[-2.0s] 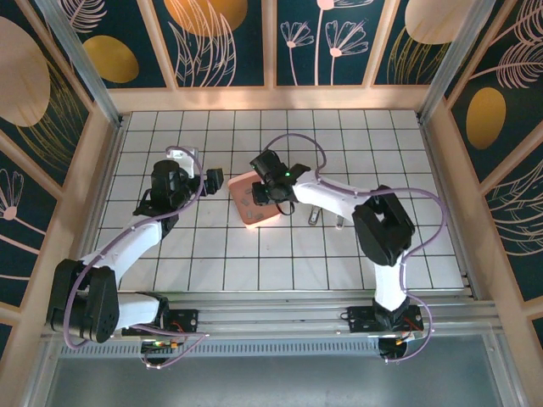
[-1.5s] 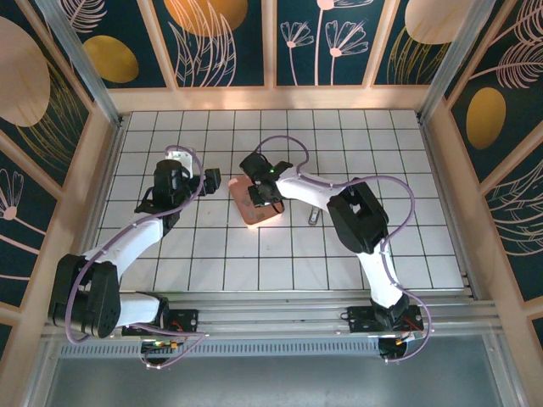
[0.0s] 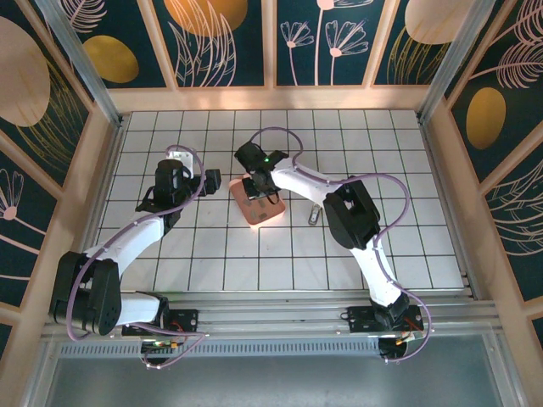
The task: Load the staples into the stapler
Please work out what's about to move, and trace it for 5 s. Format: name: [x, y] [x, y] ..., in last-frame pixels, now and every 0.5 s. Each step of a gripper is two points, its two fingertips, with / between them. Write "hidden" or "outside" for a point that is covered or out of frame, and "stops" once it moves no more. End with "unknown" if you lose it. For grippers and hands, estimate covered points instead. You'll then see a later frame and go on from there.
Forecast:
staple strip: [262, 203] [262, 203] [262, 203] [262, 203] hidden hidden hidden hidden [303, 252] stops
robot's left gripper: [187, 170]/[214, 171] [187, 171]/[215, 171] [189, 171]/[216, 171] [190, 171]/[217, 172] [193, 162]/[220, 167] stops
robot's right gripper: [254, 194]/[263, 191] [256, 199]/[264, 197] [258, 202]/[264, 200] [259, 201]/[263, 200] [266, 188]/[270, 187] [292, 225]/[296, 225] [299, 242]/[304, 242] [301, 248]/[307, 249] [296, 240]/[305, 242] [298, 245]/[307, 246] [299, 248]/[308, 249]

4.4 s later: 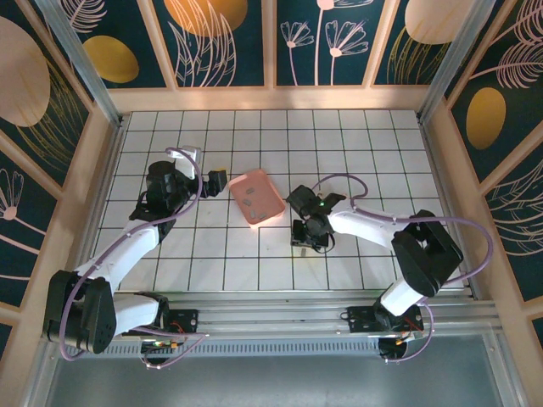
robot's right gripper: [297, 244]/[307, 245] [299, 248]/[308, 249] [301, 249]/[307, 250] [301, 250]/[308, 251] [302, 250]/[307, 251] [300, 247]/[307, 247] [301, 248]/[307, 248] [302, 248]/[307, 248] [302, 237]/[307, 237] [312, 221]/[316, 222] [319, 214]/[323, 215]

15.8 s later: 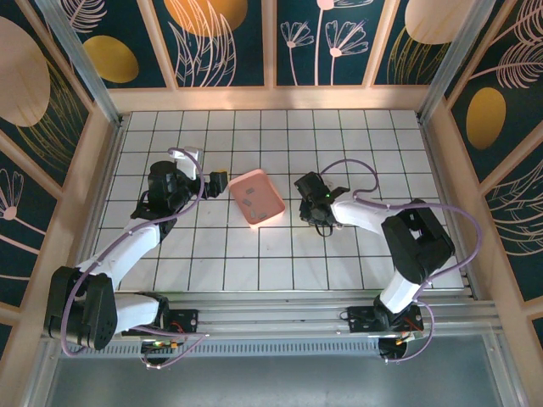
robot's right gripper: [309, 213]/[316, 215] [311, 214]/[318, 215] [314, 215]/[319, 216] [315, 215]/[317, 215] [315, 213]/[317, 213] [313, 213]/[315, 213] [310, 211]/[312, 211] [311, 211]/[312, 211] [314, 210]/[316, 210] [326, 236]/[328, 236] [322, 242]/[324, 241]

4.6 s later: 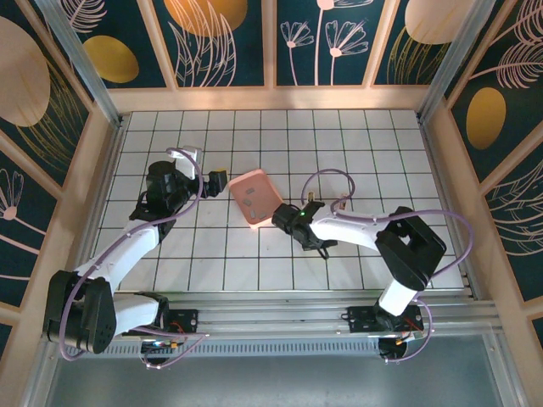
robot's right gripper: [324, 238]/[326, 237] [322, 243]/[323, 243] [316, 244]/[319, 244] [310, 244]/[315, 243] [298, 235]/[306, 234] [307, 237]/[316, 239] [301, 244]/[310, 244] [304, 246]/[311, 246] [307, 246]/[309, 246] [322, 240]/[325, 240] [331, 245]/[333, 244]

